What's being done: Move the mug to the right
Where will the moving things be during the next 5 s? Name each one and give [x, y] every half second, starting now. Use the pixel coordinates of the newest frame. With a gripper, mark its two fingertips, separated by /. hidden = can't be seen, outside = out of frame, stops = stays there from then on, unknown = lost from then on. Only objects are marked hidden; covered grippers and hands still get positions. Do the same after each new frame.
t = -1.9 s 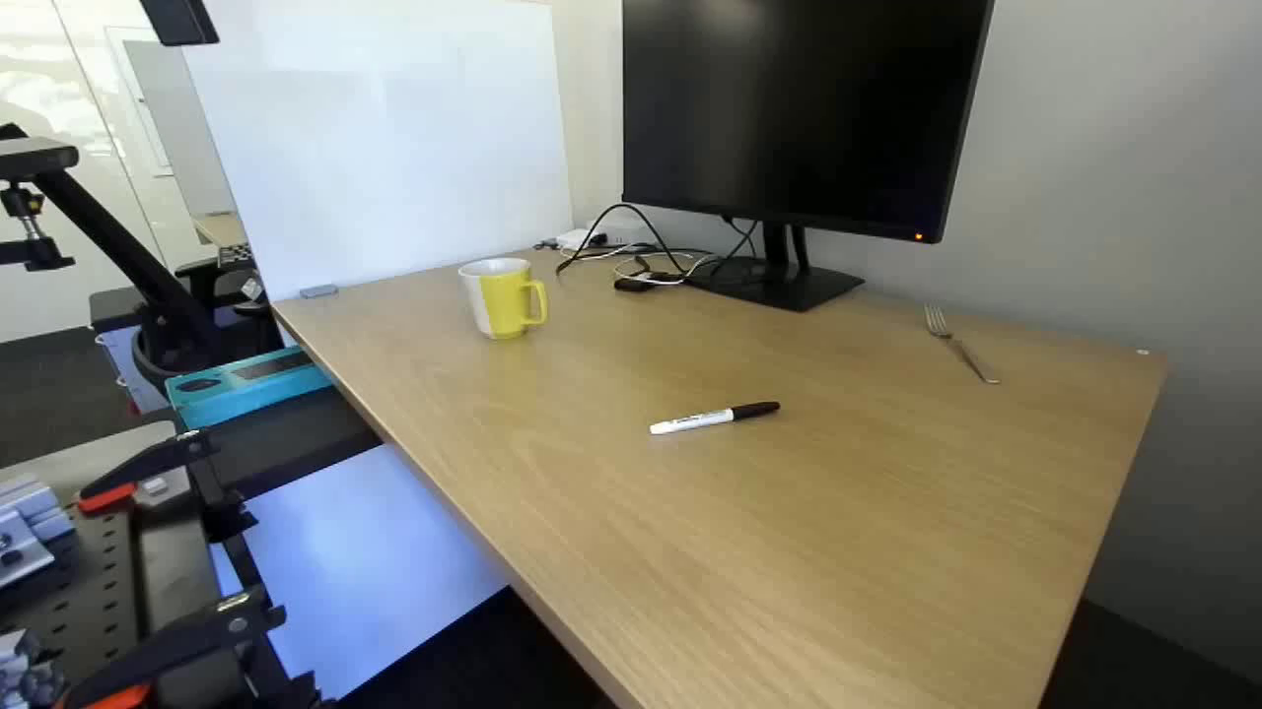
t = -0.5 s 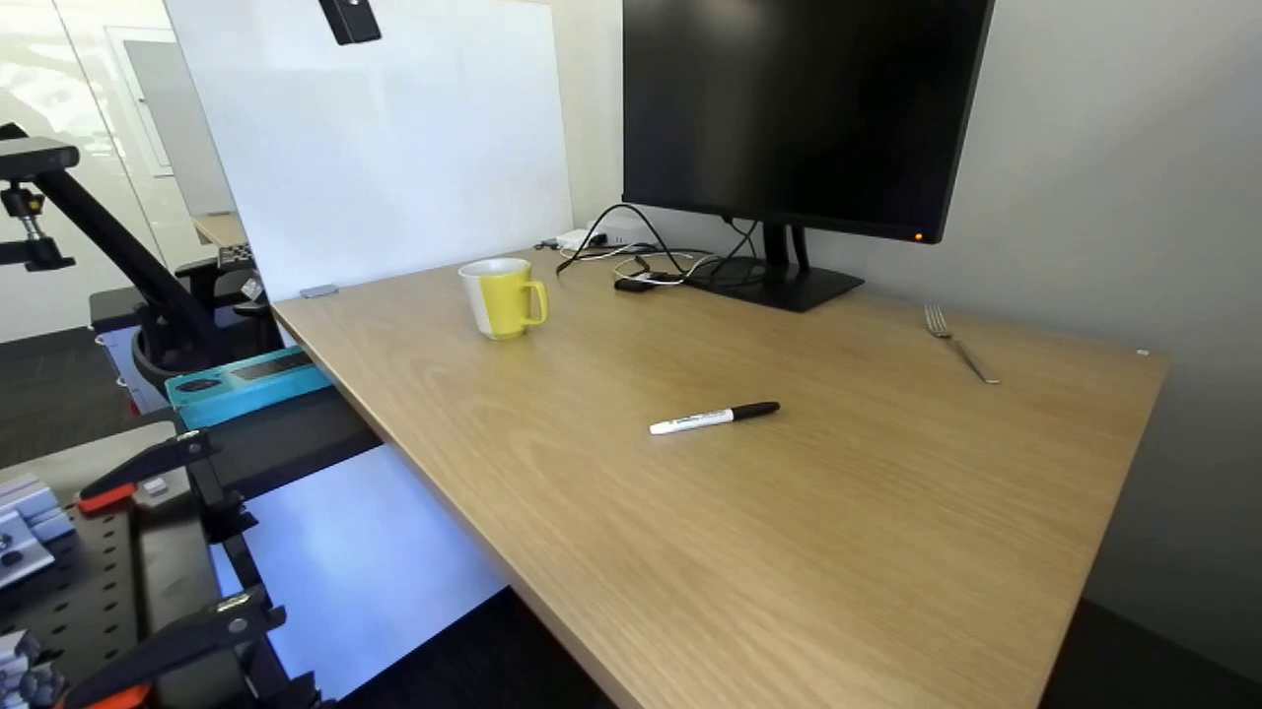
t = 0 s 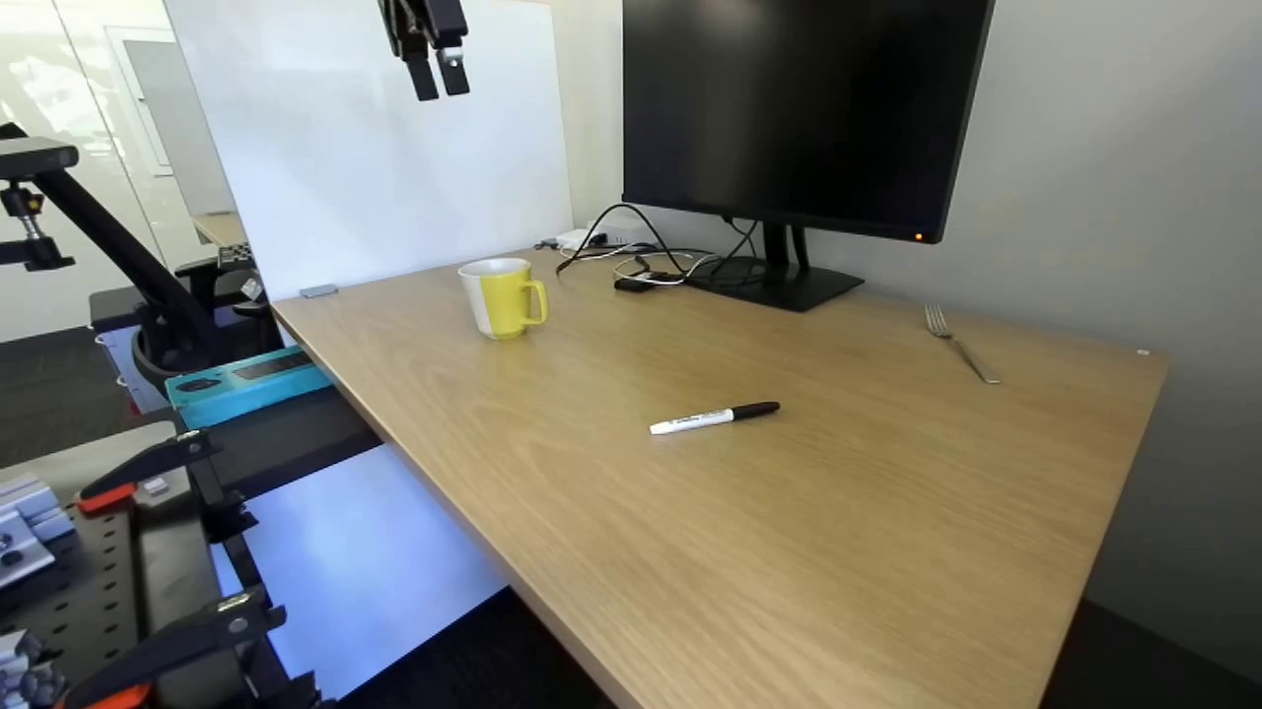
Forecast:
yellow and white mug: [501, 297] [501, 297] [501, 297] [501, 297] [501, 297] [501, 297] [501, 297] [501, 297] [502, 296] [503, 295] [515, 239]
gripper: [460, 93]/[431, 100] [497, 149]/[463, 157] [510, 197]/[473, 203] [546, 236]/[504, 240] [553, 246]/[499, 252] [541, 250]/[480, 255] [547, 267]/[485, 271] [548, 286]/[491, 290] [537, 293]/[510, 295] [533, 286]/[526, 287] [547, 235]/[541, 235]

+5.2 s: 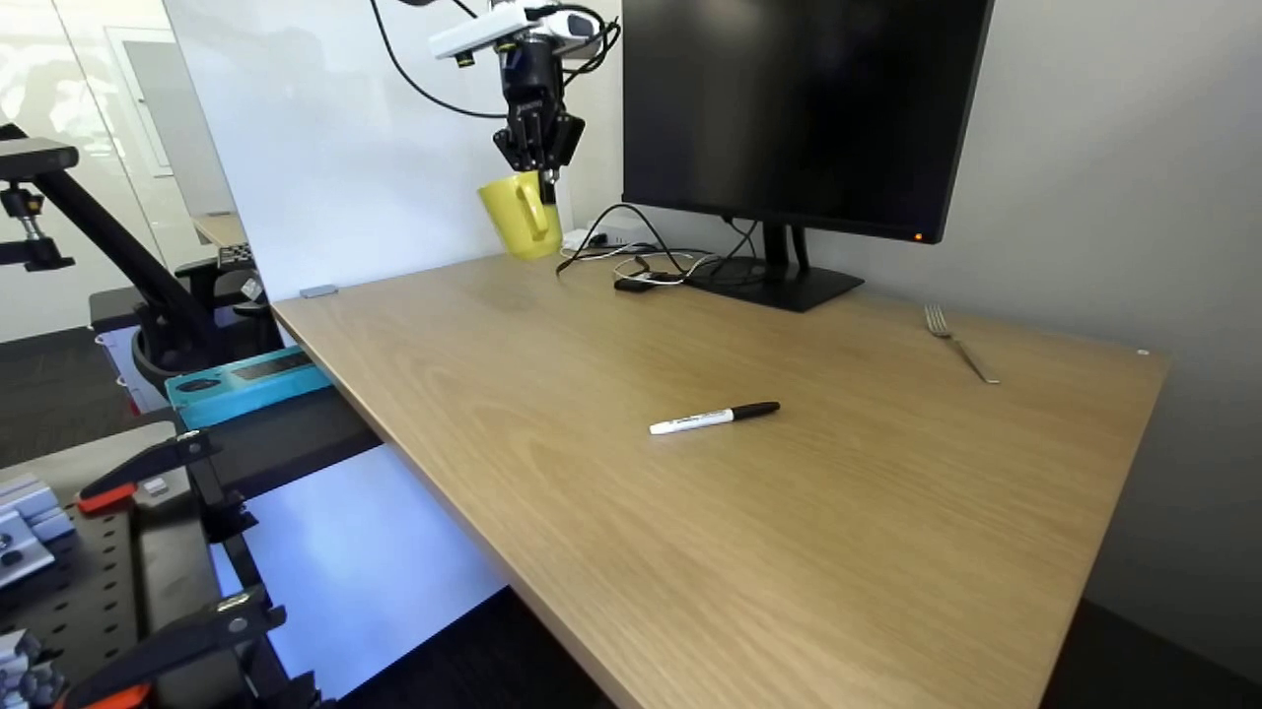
yellow and white mug: [521, 215] [558, 191] [599, 201] [631, 255] [638, 291] [641, 299] [649, 310] stops
gripper: [549, 204]/[543, 205] [576, 180]/[572, 180] [611, 192]/[608, 192] [641, 254]/[639, 253] [644, 297]/[642, 295] [647, 303]/[646, 301] [652, 322]/[652, 319] [654, 325]/[653, 320] [653, 324]/[652, 303] [664, 258]/[659, 231] [612, 117]/[592, 110]

